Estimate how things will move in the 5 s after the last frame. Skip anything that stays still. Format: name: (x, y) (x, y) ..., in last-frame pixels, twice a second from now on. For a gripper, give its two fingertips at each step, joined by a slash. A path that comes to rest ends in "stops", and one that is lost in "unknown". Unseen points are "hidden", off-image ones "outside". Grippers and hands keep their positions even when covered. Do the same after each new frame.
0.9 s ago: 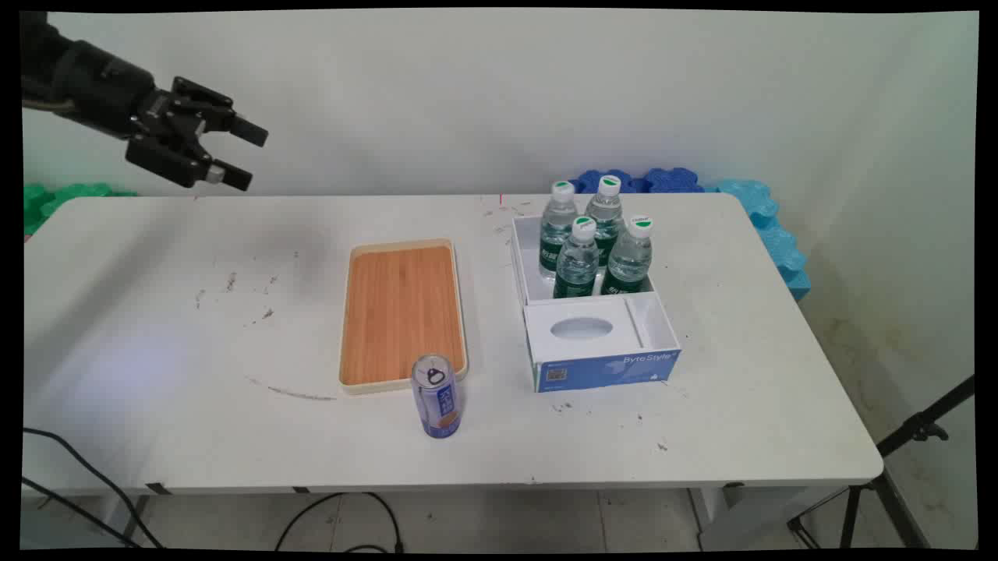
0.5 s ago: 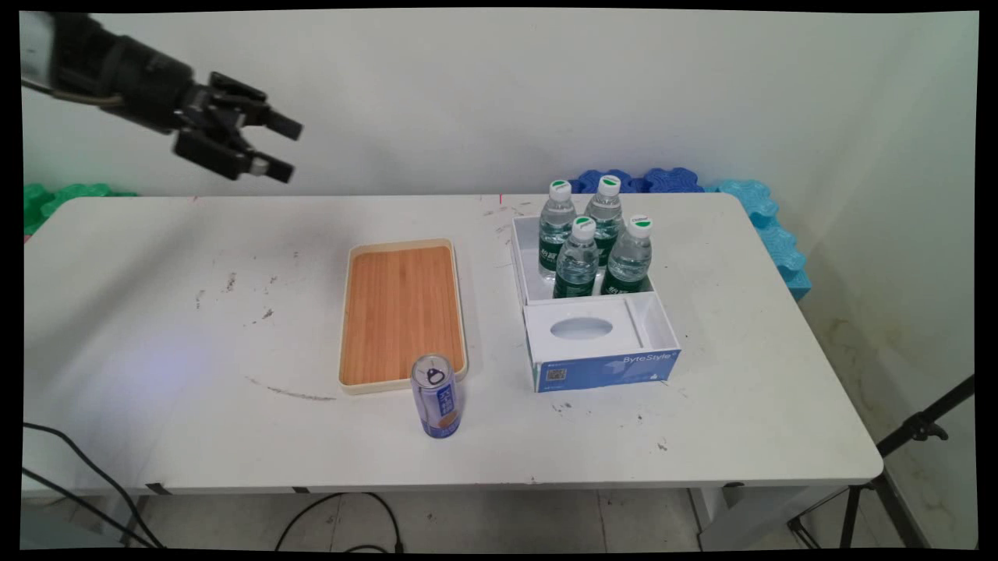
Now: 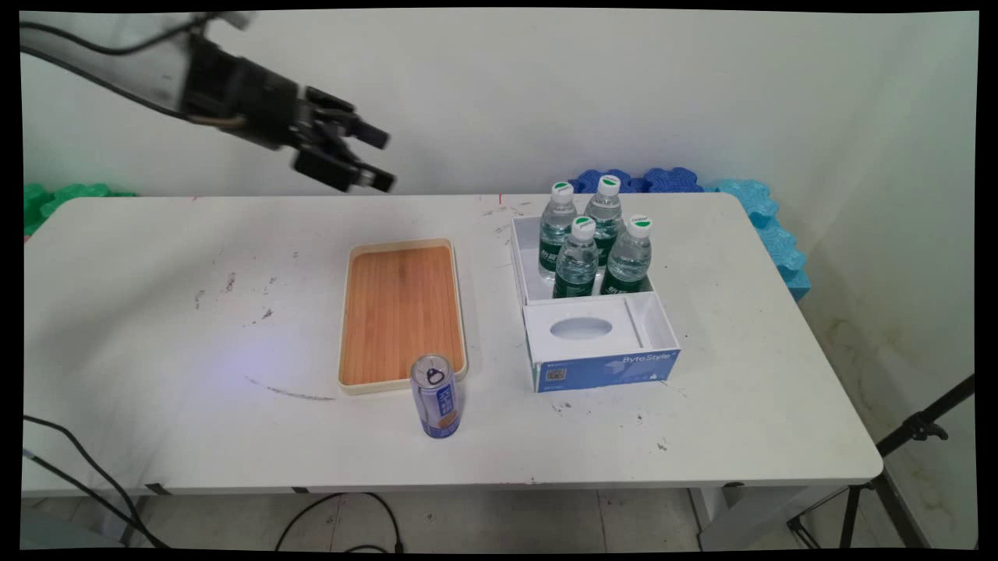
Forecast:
water bottle with green label: (575, 270) (575, 270) (575, 270) (576, 269) (577, 265) (579, 260) (578, 249) (560, 214) (472, 219) (417, 251) (421, 282)
black robot gripper: (387, 140)/(391, 184) (457, 178)/(470, 220) (500, 206)/(515, 247) (539, 231)/(556, 271) (553, 234)/(567, 271) (567, 236)/(578, 270) (575, 230)/(585, 262) (561, 193)/(567, 225) (474, 202)/(475, 235) (418, 234)/(415, 268) (423, 263)/(421, 296)

